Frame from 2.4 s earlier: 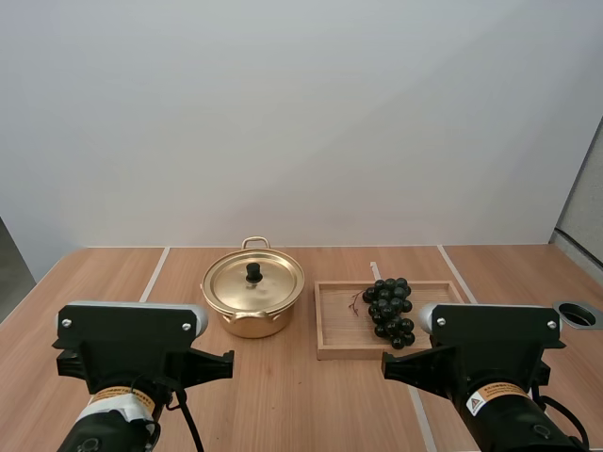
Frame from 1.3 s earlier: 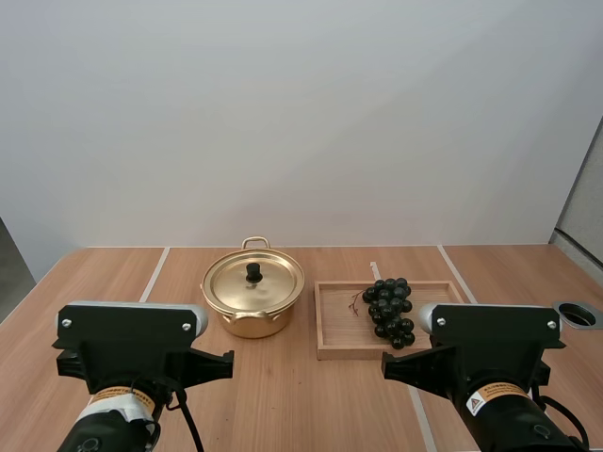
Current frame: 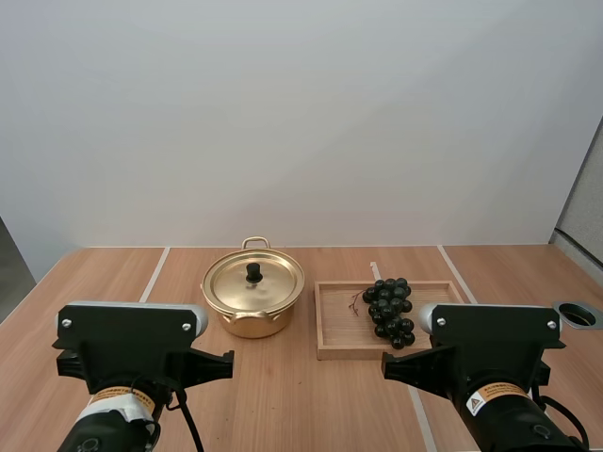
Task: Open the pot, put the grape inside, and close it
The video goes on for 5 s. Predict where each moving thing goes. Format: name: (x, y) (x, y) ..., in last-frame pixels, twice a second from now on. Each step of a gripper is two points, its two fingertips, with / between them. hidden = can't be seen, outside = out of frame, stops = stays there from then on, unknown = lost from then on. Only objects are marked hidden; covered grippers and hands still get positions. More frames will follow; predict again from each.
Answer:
robot's left gripper: (172, 323)/(172, 323) (172, 322)/(172, 322) (111, 146)/(111, 146) (110, 77)/(110, 77) (160, 124)/(160, 124) (163, 124)/(163, 124) (165, 109)/(165, 109) (152, 91)/(203, 131) (205, 172)/(245, 198) (229, 223)/(262, 241) (242, 250)/(271, 270)
robot's right gripper: (439, 336)/(439, 336) (441, 321)/(441, 321) (488, 178)/(488, 178) (485, 103)/(485, 103) (453, 133)/(453, 133) (449, 157)/(449, 157) (446, 156)/(452, 154) (422, 163)/(475, 136) (411, 176)/(460, 153) (386, 214)/(431, 199) (383, 217)/(428, 203)

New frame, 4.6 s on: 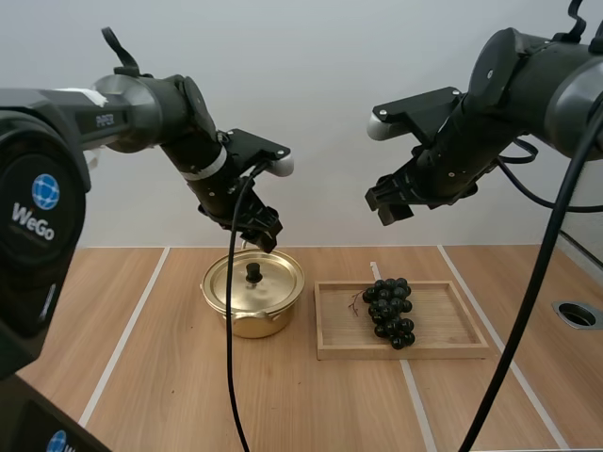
gold pot lid with black knob: (253, 280) (253, 280) (253, 280) (252, 275) (249, 243) (246, 194) (244, 162) (244, 143) (246, 143) (242, 115) (223, 44)
bunch of dark grapes: (389, 312) (389, 312) (389, 312) (389, 312) (389, 312) (389, 312) (389, 313) (390, 313) (391, 299) (386, 258) (347, 218)
robot's left gripper: (241, 229)/(273, 248) (242, 255)/(271, 274) (244, 264)/(273, 283) (254, 270)/(267, 277) (252, 225)/(264, 231) (243, 171)/(257, 179) (232, 132)/(249, 142) (240, 124)/(257, 133) (241, 124)/(258, 133) (239, 115)/(257, 125) (211, 11)/(235, 25)
robot's right gripper: (384, 216)/(429, 202) (383, 216)/(428, 202) (383, 216)/(428, 202) (382, 219)/(427, 205) (390, 291)/(434, 276) (385, 308)/(427, 298) (378, 326)/(418, 318) (373, 336)/(411, 329) (382, 333)/(401, 329) (383, 273)/(403, 268) (357, 235)/(376, 228)

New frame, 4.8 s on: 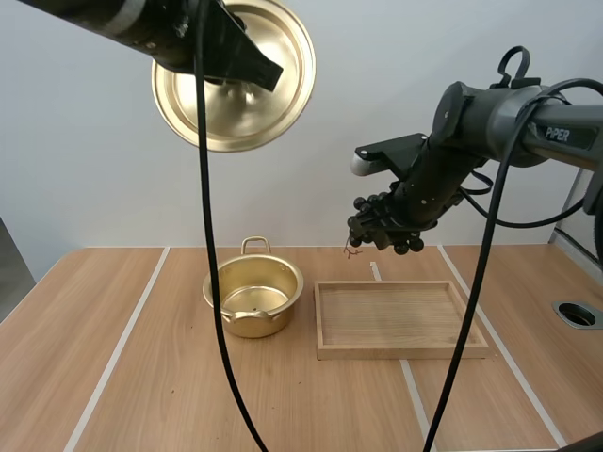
gold pot lid with black knob: (234, 73) (208, 2) (203, 9) (204, 12) (204, 12) (204, 12) (203, 11) (203, 8) (202, 4) (215, 55) (231, 121)
bunch of dark grapes: (382, 223) (296, 211) (262, 264) (257, 278) (255, 283) (253, 289) (251, 293) stops
robot's left gripper: (224, 53)/(245, 65) outside outside outside outside outside outside outside outside outside (227, 70)/(248, 78)
robot's right gripper: (377, 244)/(396, 238) (301, 232)/(318, 223) (264, 281)/(279, 271) (259, 292)/(274, 283) (254, 314)/(269, 305) (255, 319)/(270, 310) (246, 314)/(273, 298) (244, 283)/(272, 265) (249, 229)/(280, 210) (346, 172)/(383, 158) (429, 145)/(469, 135)

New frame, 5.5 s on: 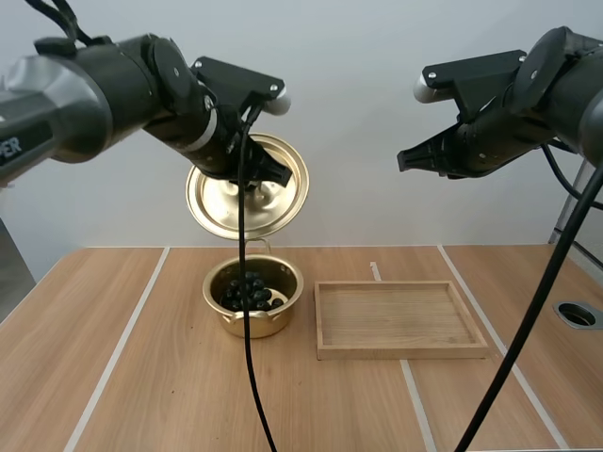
gold pot lid with black knob: (247, 186) (248, 225) (249, 263) (249, 280) (249, 277) (253, 278) stops
robot's left gripper: (243, 170)/(260, 177) (248, 234)/(262, 239) (250, 257)/(264, 263) (251, 266)/(264, 272) (252, 264)/(265, 270) (258, 265)/(270, 271) (258, 267)/(271, 272) (260, 267)/(273, 272) (256, 267)/(269, 272) (257, 270)/(270, 275) (253, 270)/(273, 278)
robot's right gripper: (446, 167)/(446, 167) (443, 173)/(443, 173) (437, 172)/(437, 172) stops

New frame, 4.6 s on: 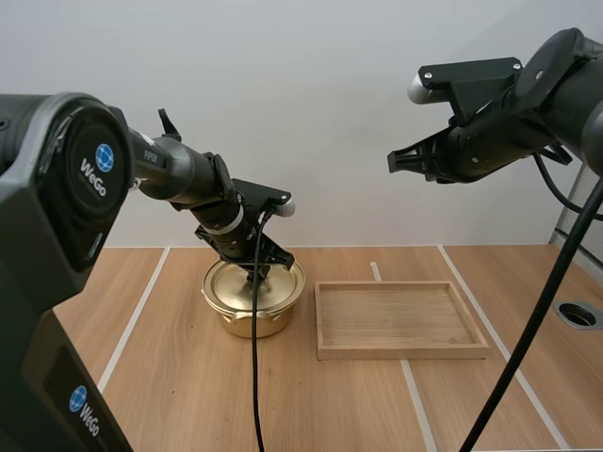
robot's left gripper: (257, 270)/(270, 275) (248, 269)/(279, 281) (249, 233)/(284, 247) (231, 101)/(268, 119) (226, 80)/(226, 80) (191, 58)/(191, 58) (162, 123)/(162, 123) (121, 170)/(121, 170) (140, 219)/(140, 219) (171, 270)/(172, 270) (189, 311)/(189, 311)
robot's right gripper: (433, 171)/(433, 171) (433, 171)/(433, 171) (432, 173)/(432, 173) (431, 175)/(431, 175) (429, 171)/(429, 171) (398, 146)/(398, 146) (401, 151)/(401, 151) (406, 206)/(406, 206) (393, 230)/(394, 230) (392, 234)/(392, 234) (395, 240)/(395, 240)

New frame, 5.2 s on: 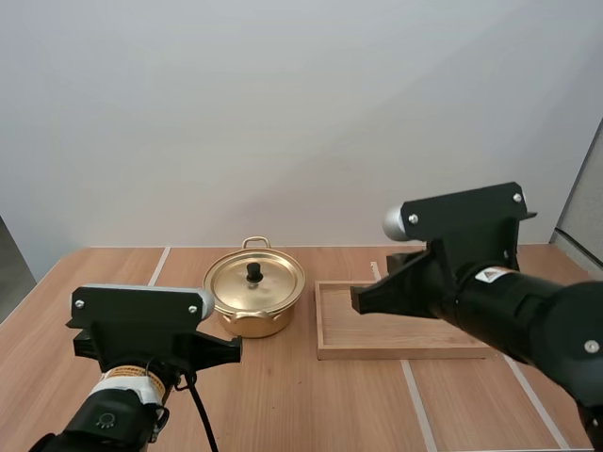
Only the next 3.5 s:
robot's left gripper: (183, 309)/(184, 309) (170, 308)/(170, 308) (170, 308)/(170, 308) (162, 291)/(163, 291) (162, 289)/(162, 289) (176, 314)/(176, 314) (179, 323)/(179, 323) (179, 323)/(179, 323)
robot's right gripper: (393, 266)/(393, 266) (401, 295)/(401, 295) (413, 302)/(413, 302) (413, 303)/(413, 303) (413, 292)/(413, 292) (429, 299)/(430, 299) (438, 323)/(439, 323) (437, 335)/(438, 335)

